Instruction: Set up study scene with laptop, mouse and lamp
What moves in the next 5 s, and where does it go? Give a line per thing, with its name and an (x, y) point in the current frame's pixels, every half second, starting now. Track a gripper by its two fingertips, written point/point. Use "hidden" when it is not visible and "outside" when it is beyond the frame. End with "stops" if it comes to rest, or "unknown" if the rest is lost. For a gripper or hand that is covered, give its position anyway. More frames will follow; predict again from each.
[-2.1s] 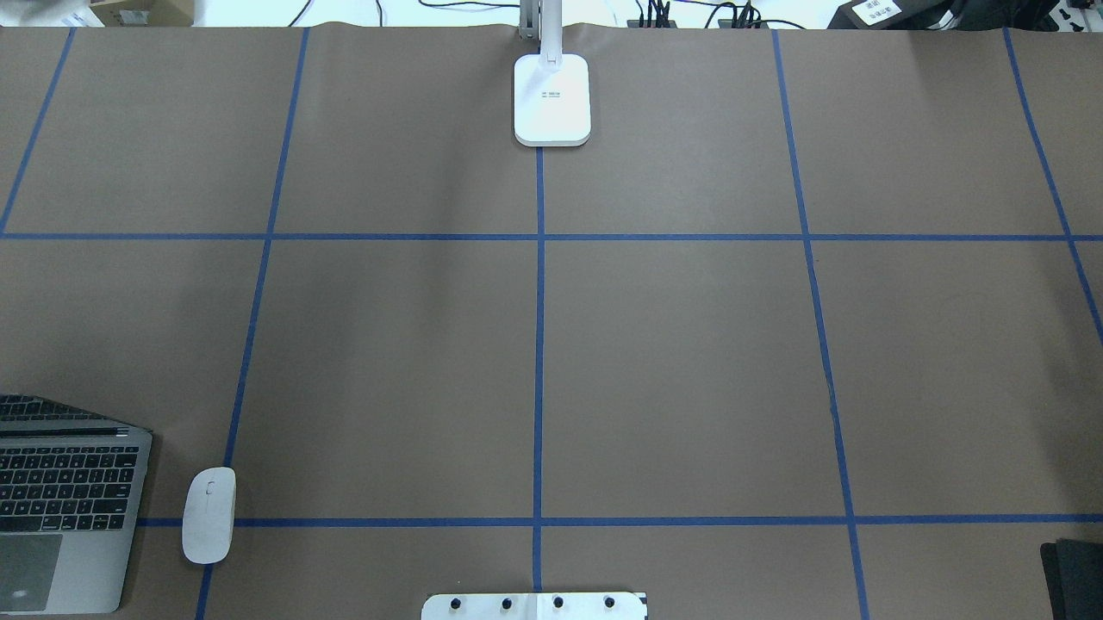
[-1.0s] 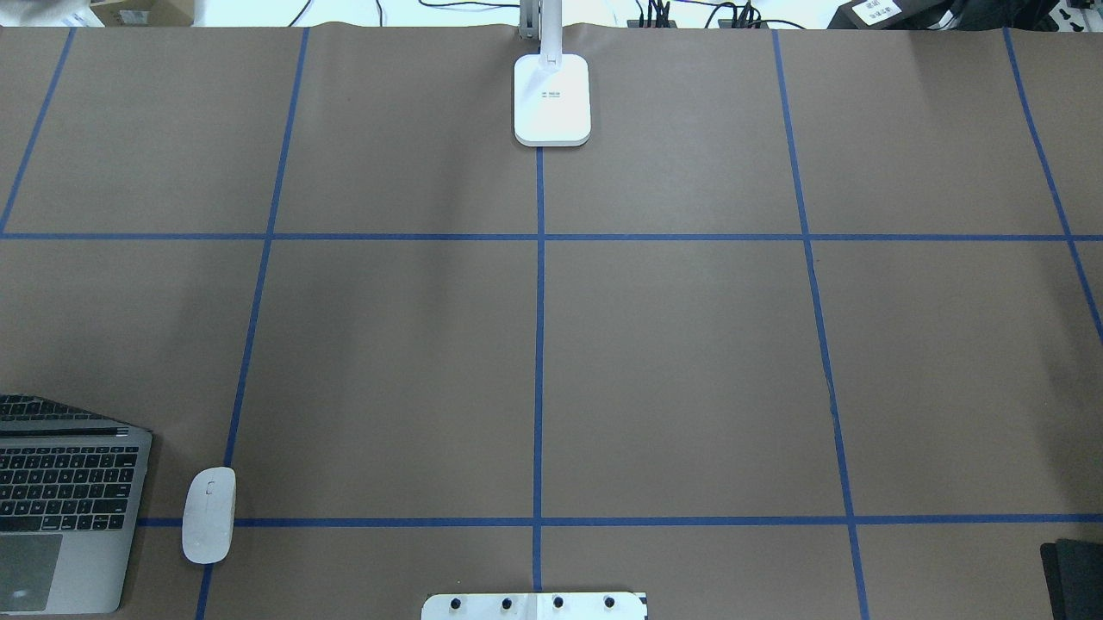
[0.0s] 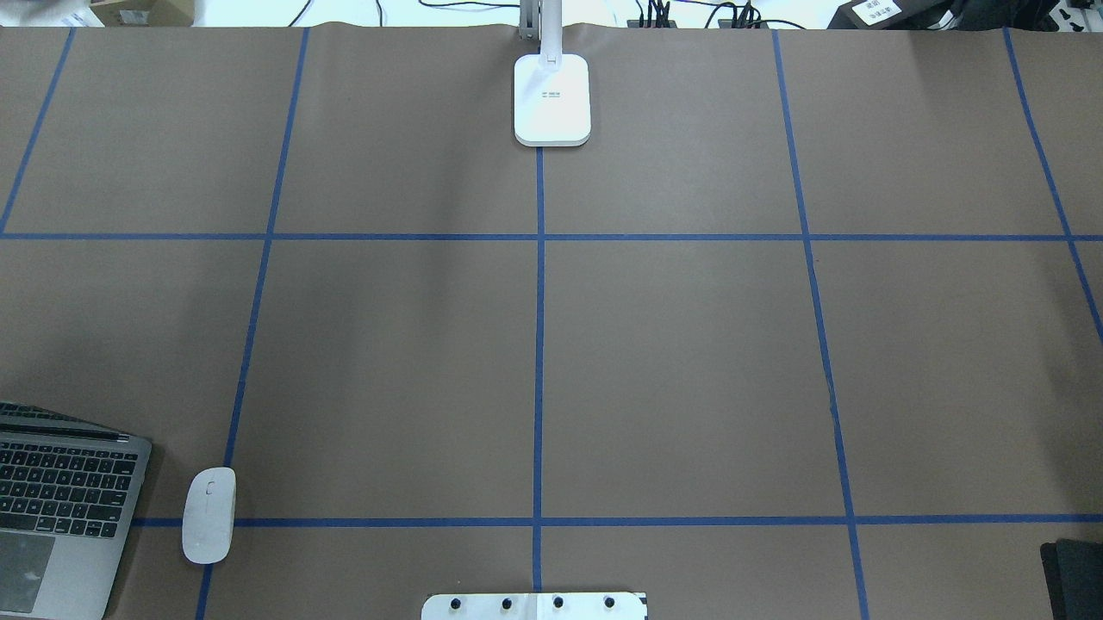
open silver laptop: (14, 506) (21, 510) (25, 515) (24, 521) (23, 527) (26, 528) (44, 511) (72, 495) (100, 478) (129, 461) (173, 450)
robot's left gripper: outside outside outside outside outside outside outside (13, 384)/(17, 380) (43, 368)/(47, 364) (74, 356)/(77, 351) (122, 348)/(126, 343)

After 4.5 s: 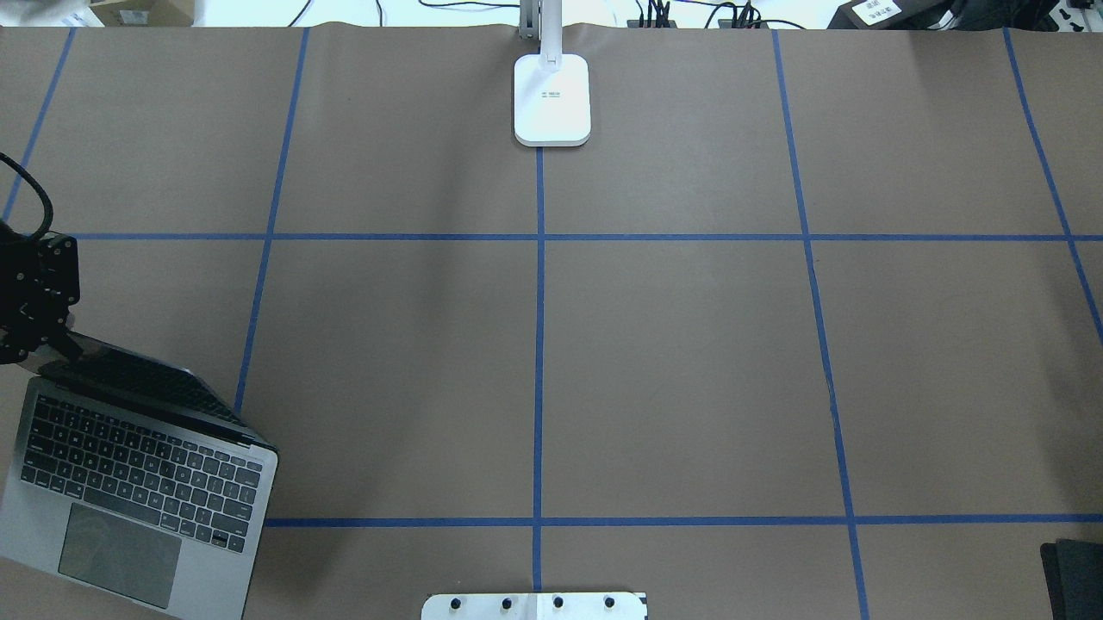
open silver laptop: (128, 462) (172, 450) (213, 441) (255, 435) (303, 426) (349, 406) (396, 378) (427, 352) (445, 329) (462, 306) (478, 284)
robot's left gripper: (73, 356)/(77, 351) (121, 348)/(125, 344) (171, 336)/(175, 332) (221, 334)/(224, 330) (272, 330)/(275, 326) (322, 309)/(324, 305) (369, 280)/(371, 276) (407, 258)/(408, 254) (428, 239)/(429, 235) (438, 214)/(439, 210) (463, 194)/(463, 190)

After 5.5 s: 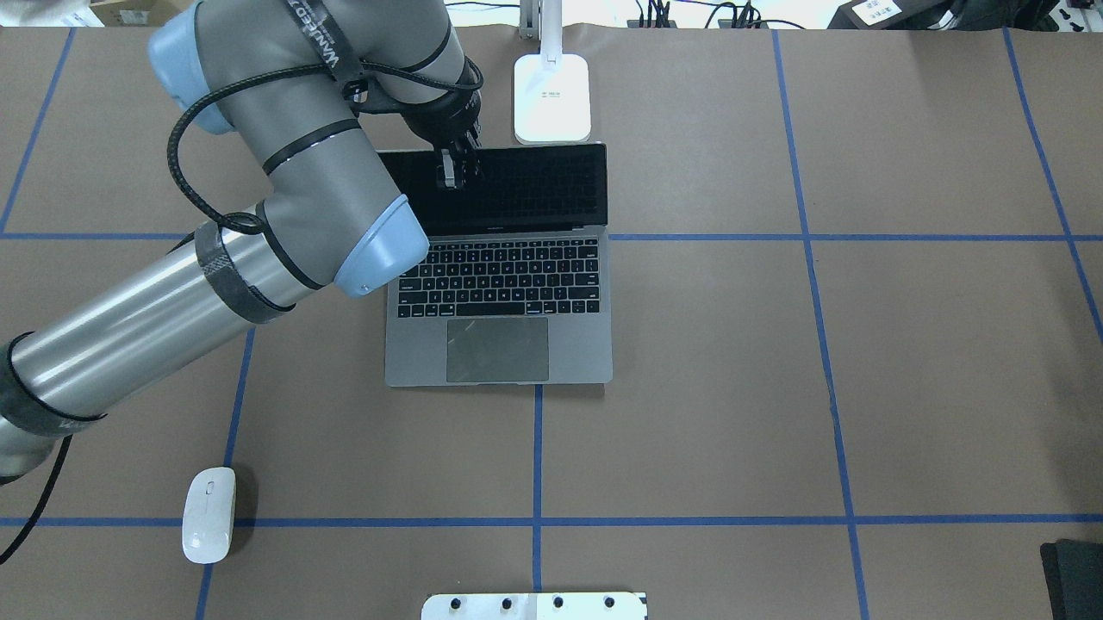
open silver laptop: (493, 263) (495, 249) (498, 235) (500, 222) (501, 216) stops
robot's left gripper: (478, 177)/(478, 173) (482, 165)/(482, 161) (483, 152)/(483, 148) (489, 144)/(489, 140) (491, 140)/(491, 136) (496, 140)/(496, 136) (500, 140)/(501, 136) (500, 143)/(502, 128) (497, 156)/(501, 113) (480, 171)/(489, 102) (428, 197)/(446, 123)

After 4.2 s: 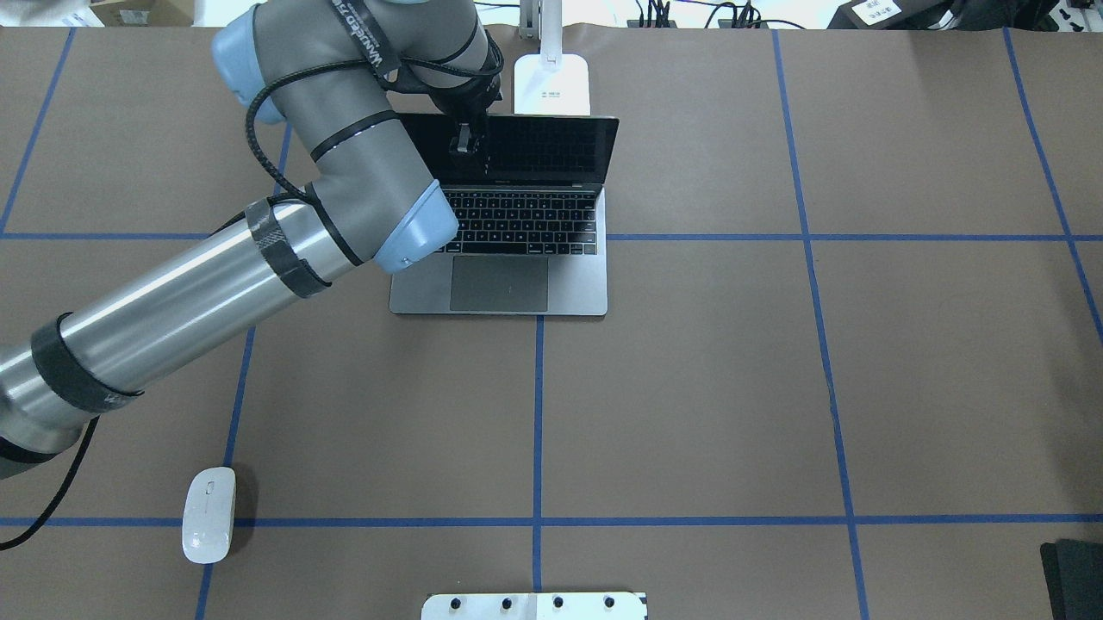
robot's left gripper: (488, 167)/(495, 104) (468, 175)/(480, 104) (395, 217)/(421, 144) (327, 253)/(369, 184) (259, 288)/(318, 229) (184, 320)/(257, 276) (104, 338)/(187, 313) (29, 327)/(117, 313) outside/(81, 309) outside/(21, 313) outside/(0, 318)

